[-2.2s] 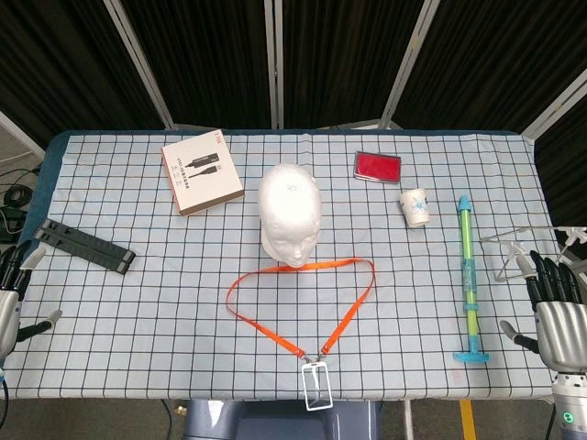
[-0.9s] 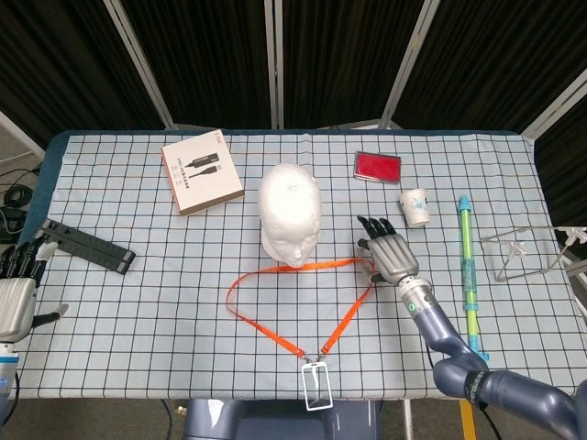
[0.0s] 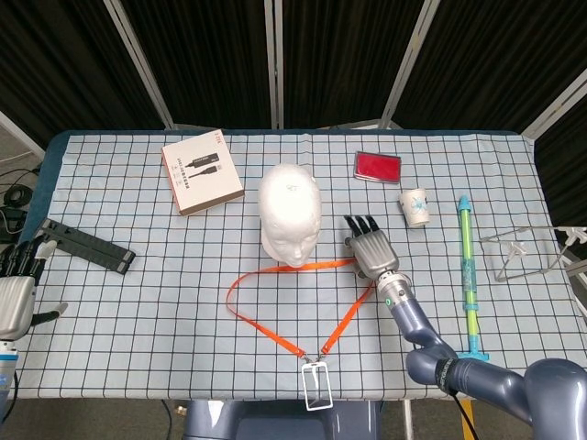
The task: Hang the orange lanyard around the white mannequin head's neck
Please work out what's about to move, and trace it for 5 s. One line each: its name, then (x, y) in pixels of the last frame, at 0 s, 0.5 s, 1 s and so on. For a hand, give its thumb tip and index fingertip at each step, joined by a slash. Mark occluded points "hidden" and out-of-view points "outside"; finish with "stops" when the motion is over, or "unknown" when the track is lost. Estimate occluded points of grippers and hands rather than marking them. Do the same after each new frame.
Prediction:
orange lanyard with badge holder: (306, 328) (307, 329) (307, 329) (307, 328) (307, 328) (307, 328) (307, 328) (307, 329) (305, 332) (297, 326) (288, 294)
left robot hand: (65, 305)/(54, 243) (65, 305)/(54, 243) (96, 297)/(92, 239) (152, 284)/(156, 243) (218, 276)/(223, 258) (244, 277)/(249, 263) (247, 273)/(252, 265) (248, 273)/(251, 269) (240, 276)/(242, 273) (219, 268)/(222, 265) (209, 238)/(211, 234)
right robot hand: (355, 264)/(349, 251) (360, 263)/(356, 257) (359, 266)/(356, 261) (358, 267)/(356, 263) (359, 267)/(356, 262) (359, 266)/(356, 262) (360, 266)/(358, 261) (360, 266)/(357, 262) (359, 270)/(355, 266) (354, 267)/(351, 263) (349, 239)/(346, 235)

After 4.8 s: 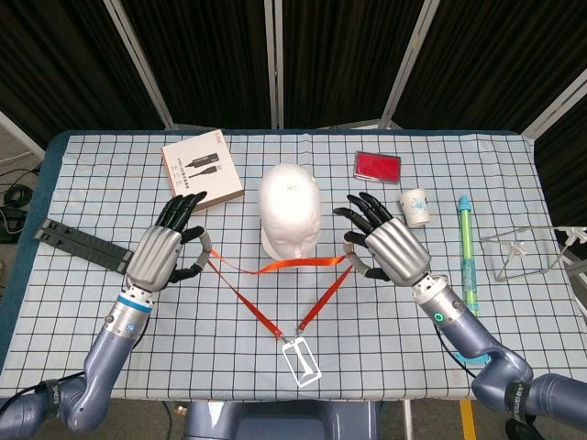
orange lanyard with badge holder: (288, 313) (288, 264) (291, 229) (293, 225) (303, 225) (311, 230) stops
left robot hand: (207, 253)/(209, 249) (212, 216)/(213, 212) (211, 194)/(213, 190) (218, 171)/(219, 167) (226, 178)/(220, 131) (207, 186)/(199, 120) (144, 227)/(137, 161) (89, 287)/(79, 221) (91, 287)/(82, 222) (93, 287)/(85, 222) (95, 287)/(87, 223)
right robot hand: (350, 256)/(347, 252) (346, 214)/(344, 210) (364, 182)/(362, 178) (366, 165)/(365, 159) (367, 165)/(373, 118) (384, 161)/(383, 111) (423, 199)/(399, 172) (377, 269)/(349, 256) (327, 291)/(305, 281) (321, 298)/(299, 289) (317, 305)/(297, 296)

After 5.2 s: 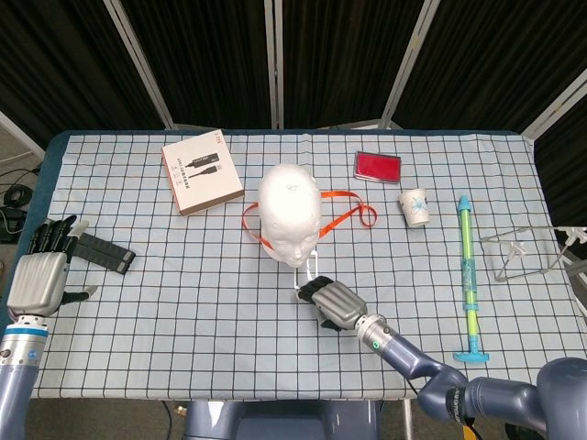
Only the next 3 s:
orange lanyard with badge holder: (313, 234) (313, 235) (309, 242) (304, 254) (303, 260) stops
left robot hand: (95, 287)/(87, 223) (95, 287)/(87, 222) (96, 287)/(87, 222) (97, 288)/(89, 222) (97, 288)/(90, 223) (96, 289)/(89, 224) (94, 299)/(85, 235)
right robot hand: (316, 308)/(297, 298) (316, 297)/(297, 288) (315, 307)/(296, 299) (315, 326)/(296, 320) (323, 338)/(300, 332) (333, 345)/(305, 336) (416, 310)/(395, 279)

